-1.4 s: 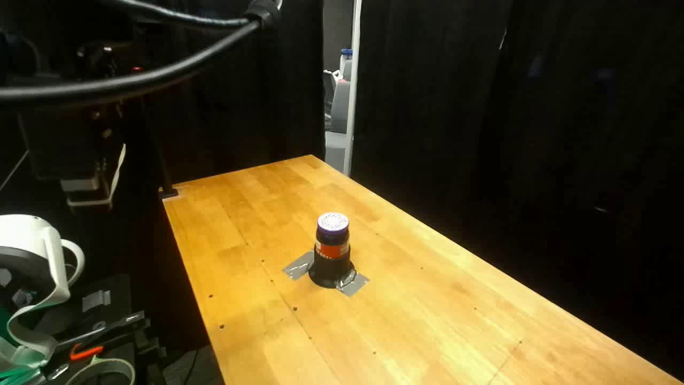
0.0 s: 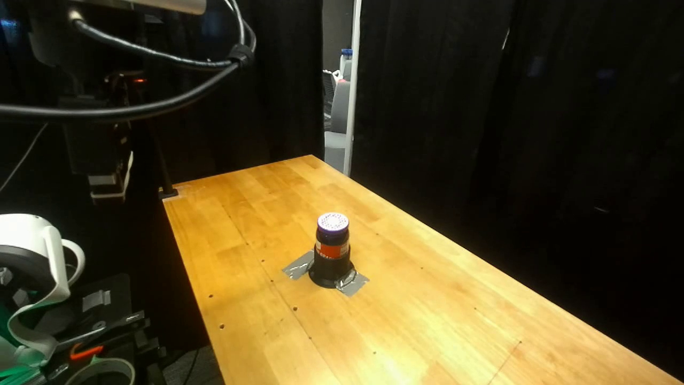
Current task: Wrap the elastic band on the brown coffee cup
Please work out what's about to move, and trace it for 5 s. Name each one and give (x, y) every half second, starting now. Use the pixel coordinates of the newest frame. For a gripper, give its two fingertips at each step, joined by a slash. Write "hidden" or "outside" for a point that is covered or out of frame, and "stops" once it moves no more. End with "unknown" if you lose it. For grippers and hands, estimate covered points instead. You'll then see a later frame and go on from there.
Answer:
thin elastic band: (127, 174) (213, 181) (289, 194) (336, 211) (347, 211) (346, 214) (343, 219) (334, 218) (326, 222) (320, 229) (324, 235)
gripper: (115, 203)/(124, 164) (234, 181)/(227, 162) (295, 206)/(283, 189) (347, 224)/(334, 205) (352, 224)/(338, 205) (357, 227)/(341, 208) (349, 234)/(332, 213) (343, 232)/(325, 212) (330, 233)/(313, 212) (320, 245)/(305, 223) (322, 256)/(312, 232)

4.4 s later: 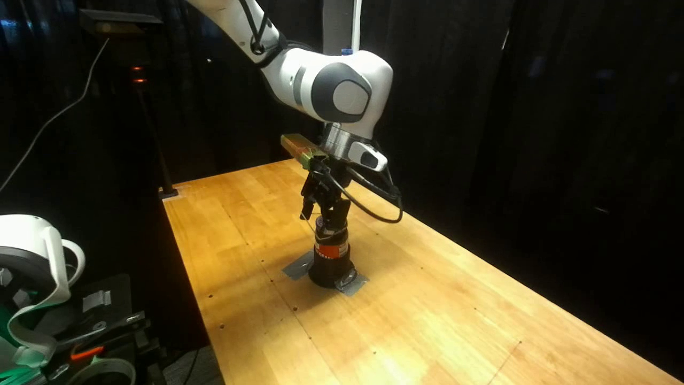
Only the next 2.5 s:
thin elastic band: (320, 228) (323, 234) (327, 240) stops
gripper: (320, 242)/(304, 220) (323, 254)/(311, 231) (315, 258)/(311, 230) (311, 262)/(309, 236) (305, 256)/(303, 248) (308, 243)/(307, 239)

